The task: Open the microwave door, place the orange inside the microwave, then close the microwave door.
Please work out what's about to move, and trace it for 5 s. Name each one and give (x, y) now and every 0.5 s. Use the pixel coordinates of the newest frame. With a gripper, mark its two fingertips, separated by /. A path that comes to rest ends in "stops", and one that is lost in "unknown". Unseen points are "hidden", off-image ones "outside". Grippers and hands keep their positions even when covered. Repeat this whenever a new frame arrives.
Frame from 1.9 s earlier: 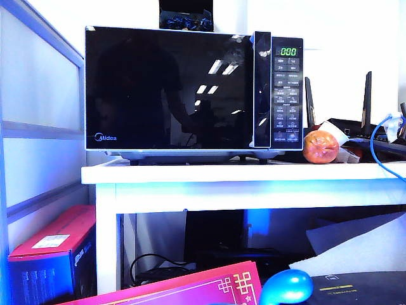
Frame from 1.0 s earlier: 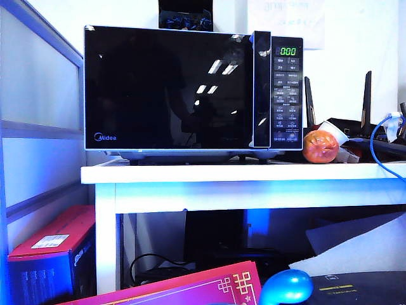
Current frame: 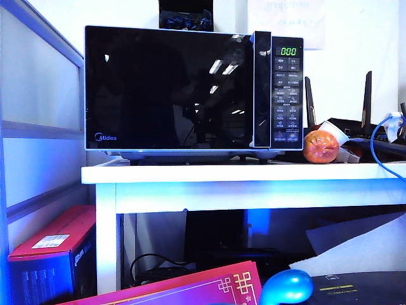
right gripper: outside outside outside (295, 32)/(308, 33) (273, 51)/(302, 56) (260, 63)/(292, 67) (249, 63)/(282, 66) (239, 78)/(274, 81) (237, 87)/(271, 89) (250, 87)/(271, 88) (253, 86)/(273, 87)

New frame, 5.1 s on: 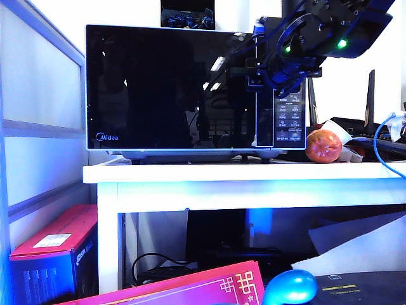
right gripper: (254, 86)/(274, 87) (253, 80)/(273, 81) (249, 64)/(274, 65) (250, 56)/(274, 58) (250, 55)/(274, 57) (249, 50)/(273, 53) (247, 43)/(273, 47) (248, 16)/(275, 18) (279, 20)/(301, 24) (283, 29)/(301, 36) (262, 40)/(276, 49)

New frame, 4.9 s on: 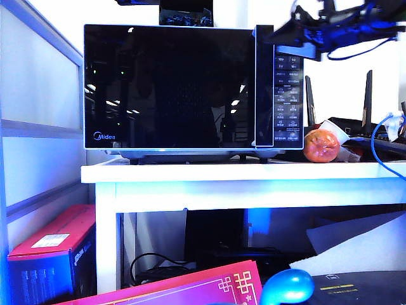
black microwave door: (178, 87) (179, 86) (179, 85) (179, 84) (178, 82) (179, 81) (180, 79) (178, 78) (177, 77) (170, 76) (169, 77)
left gripper: (159, 4)/(163, 3) (160, 2)/(164, 1) outside outside outside outside outside outside (166, 27)/(170, 25) (165, 28)/(169, 27) (165, 33)/(169, 32)
right gripper: (263, 41)/(277, 50) (255, 33)/(275, 48) (254, 24)/(274, 45) (256, 15)/(273, 40) (251, 7)/(271, 37) (249, 1)/(270, 32) (252, 0)/(271, 25) (249, 0)/(268, 18) (248, 0)/(267, 18) (239, 0)/(259, 16) (239, 0)/(258, 18)

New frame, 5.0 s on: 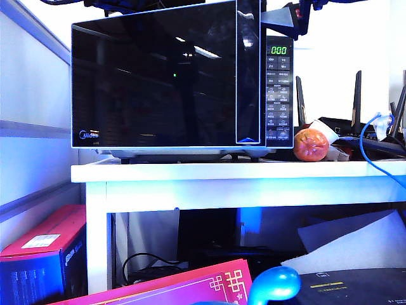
black microwave door: (169, 77) (172, 78) (176, 80) (177, 81) (177, 81) (174, 77) (167, 73) (149, 69) (127, 67) (117, 67) (67, 70)
left gripper: (165, 33)/(169, 32) (165, 34)/(169, 33) (166, 35)/(170, 33) (166, 35)/(170, 34) (167, 35)/(171, 34) (168, 34)/(172, 33) (169, 31)/(173, 29) (173, 32)/(177, 31) (174, 36)/(178, 34) (174, 41)/(178, 39) (172, 54)/(176, 51)
right gripper: (239, 0)/(258, 18) outside outside outside (265, 27)/(277, 44) (254, 18)/(264, 35) (234, 6)/(245, 27) (193, 0)/(202, 13) (169, 0)/(176, 3) (191, 0)/(198, 1) (240, 0)/(250, 14)

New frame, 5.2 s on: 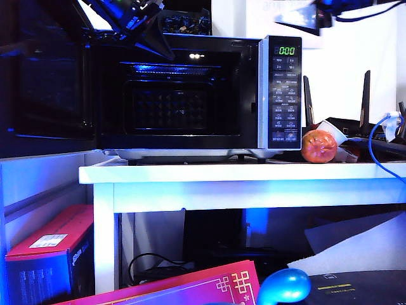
black microwave door: (41, 72) (47, 72) (51, 72) stops
orange: (321, 147) (321, 147) (321, 147) (321, 147) (321, 147) (322, 147) (327, 136) (335, 118) (334, 84) (305, 43) (237, 56)
left gripper: (171, 60)/(174, 57) (173, 58)/(176, 56) (174, 57)/(177, 55) (174, 56)/(178, 53) (174, 55)/(178, 53) stops
right gripper: (263, 0)/(275, 21) (290, 39)/(310, 48) (307, 97)/(334, 94) (306, 127)/(334, 124) (305, 142)/(335, 137) (307, 150)/(335, 144) (310, 142)/(337, 136) (316, 124)/(343, 119) (313, 88)/(339, 84) (283, 44)/(307, 44) (213, 53)/(237, 57)

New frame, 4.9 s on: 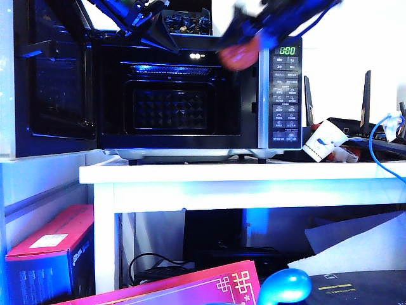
black microwave door: (53, 71) (53, 71) (52, 71) (54, 69) (63, 69) (63, 69) (68, 69) stops
orange: (239, 51) (216, 96) (199, 110) (181, 106) (179, 107) (189, 112) (186, 113) (185, 112) (189, 120) stops
left gripper: (176, 53)/(179, 51) (174, 48)/(178, 45) (174, 46)/(177, 43) (172, 45)/(176, 43) (172, 46)/(176, 44) (171, 47)/(175, 44) (169, 41)/(172, 38) stops
right gripper: (216, 48)/(240, 52) (194, 95)/(218, 98) (179, 108)/(201, 110) (161, 103)/(183, 106) (160, 105)/(181, 108) (171, 113)/(192, 113) (168, 114)/(189, 114) (168, 115)/(188, 115) (173, 121)/(197, 119) (175, 118)/(202, 115) (178, 119)/(203, 116)

